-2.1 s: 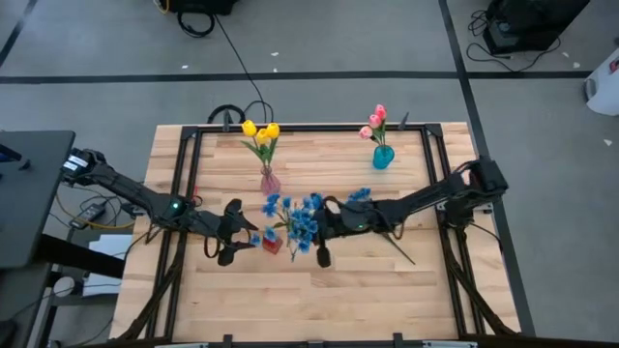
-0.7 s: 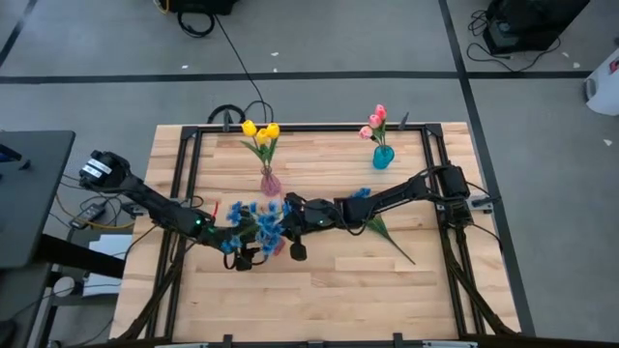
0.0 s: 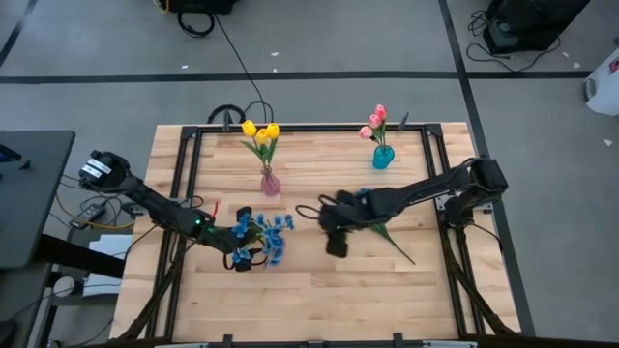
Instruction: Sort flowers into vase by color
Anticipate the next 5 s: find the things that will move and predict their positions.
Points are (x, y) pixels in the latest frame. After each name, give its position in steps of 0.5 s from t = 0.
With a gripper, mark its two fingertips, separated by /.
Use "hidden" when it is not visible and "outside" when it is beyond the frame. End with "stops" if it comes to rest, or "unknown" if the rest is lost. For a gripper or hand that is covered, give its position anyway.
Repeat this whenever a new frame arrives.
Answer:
blue flower sprig with spreading blossoms: (261, 238) (261, 240) (261, 240) (261, 241) (261, 242) (267, 246) (273, 250) (280, 254) stops
blue flower sprig with dense blossoms: (374, 220) (374, 220) (374, 221) (347, 211) (301, 186) (293, 192) (285, 198) (277, 205) stops
robot's left gripper: (269, 233)/(269, 249) (269, 234)/(269, 250) (269, 234)/(269, 250) (269, 234)/(269, 250) (269, 235)/(269, 251) (269, 235)/(269, 251) (270, 234)/(270, 250) (270, 233)/(271, 249) (270, 233)/(271, 249) (262, 228)/(261, 245) (247, 209)/(247, 227)
robot's right gripper: (322, 234)/(323, 223) (391, 249)/(396, 241) (392, 248)/(396, 243) (373, 234)/(374, 233) (315, 212)/(316, 211) (288, 219)/(288, 218) (271, 231)/(271, 230) (274, 232)/(274, 227) (280, 229)/(280, 220) (306, 212)/(307, 203) (346, 189)/(347, 180)

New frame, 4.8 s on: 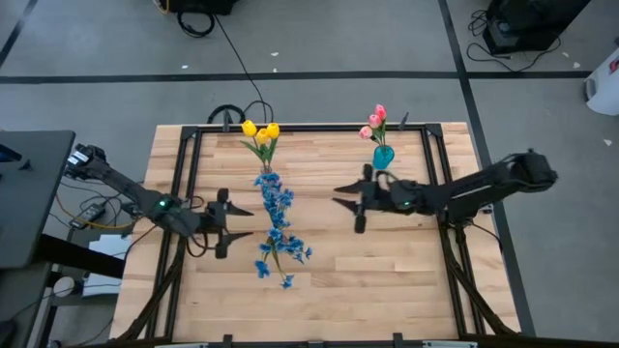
robot's left gripper: (253, 215)/(253, 232) (243, 205)/(243, 223) (237, 203)/(237, 220) (233, 201)/(233, 218) (237, 216)/(232, 233) (235, 224)/(229, 242) (234, 217)/(232, 230) (235, 208)/(234, 220) (237, 197)/(237, 209) stops
robot's right gripper: (330, 198)/(332, 189) (358, 181)/(360, 173) (374, 176)/(375, 170) (380, 179)/(381, 173) (385, 184)/(385, 178) (397, 169)/(399, 165) (402, 156)/(402, 155) (406, 147)/(407, 147) (401, 154)/(401, 153) stops

